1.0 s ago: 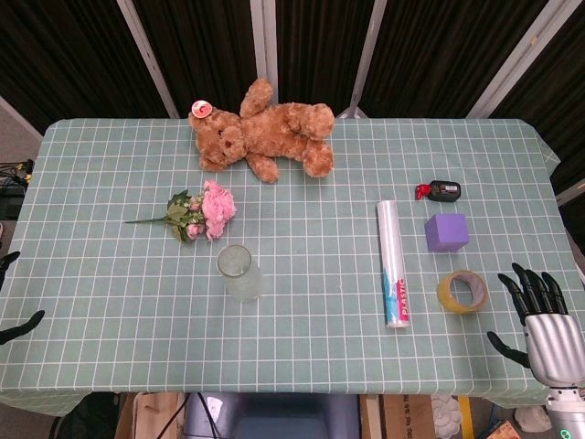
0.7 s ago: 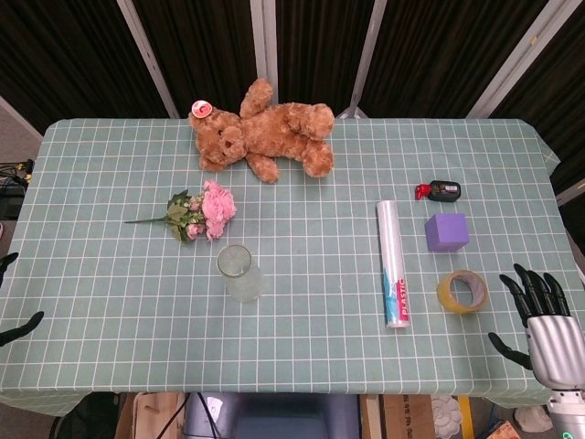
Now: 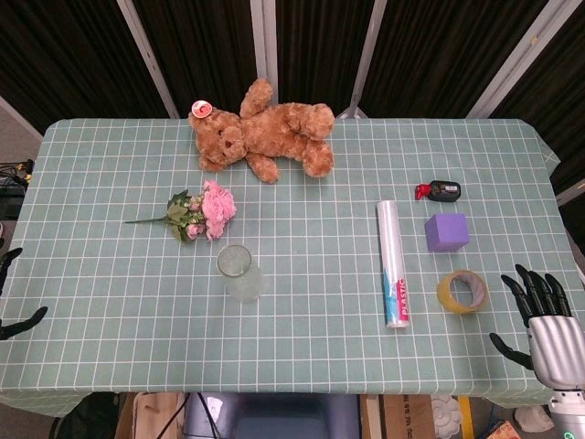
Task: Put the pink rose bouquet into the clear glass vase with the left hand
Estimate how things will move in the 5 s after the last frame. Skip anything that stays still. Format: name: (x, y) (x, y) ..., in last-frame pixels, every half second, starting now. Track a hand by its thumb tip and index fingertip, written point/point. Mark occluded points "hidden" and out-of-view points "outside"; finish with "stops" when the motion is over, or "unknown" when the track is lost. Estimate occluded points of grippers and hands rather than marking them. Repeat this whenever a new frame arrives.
pink rose bouquet: (196, 214) (196, 214) (196, 214) (196, 214) (196, 214) (197, 213) (194, 214) (184, 194) (158, 170) (132, 169) (173, 191)
left robot hand: (46, 308)/(21, 249) (91, 256)/(82, 194) (152, 241)/(152, 181) (180, 247)/(186, 191) (188, 244)/(191, 190) (192, 238)/(198, 196) (195, 231)/(197, 198) (183, 217)/(178, 178) (158, 204)/(140, 164) (140, 213)/(122, 173) (173, 233)/(159, 190)

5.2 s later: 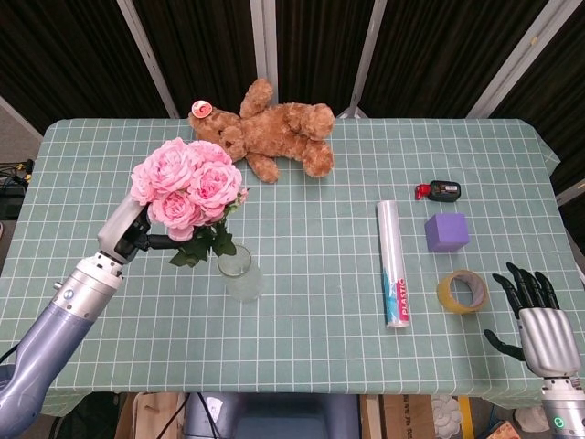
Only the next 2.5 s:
pink rose bouquet: (189, 199) (203, 212) (220, 226) (250, 245) stops
left robot hand: (186, 241)/(174, 197) (196, 251)/(187, 209) (212, 261)/(206, 219) (229, 280)/(225, 215) (175, 264)/(179, 199) (72, 271)/(58, 214)

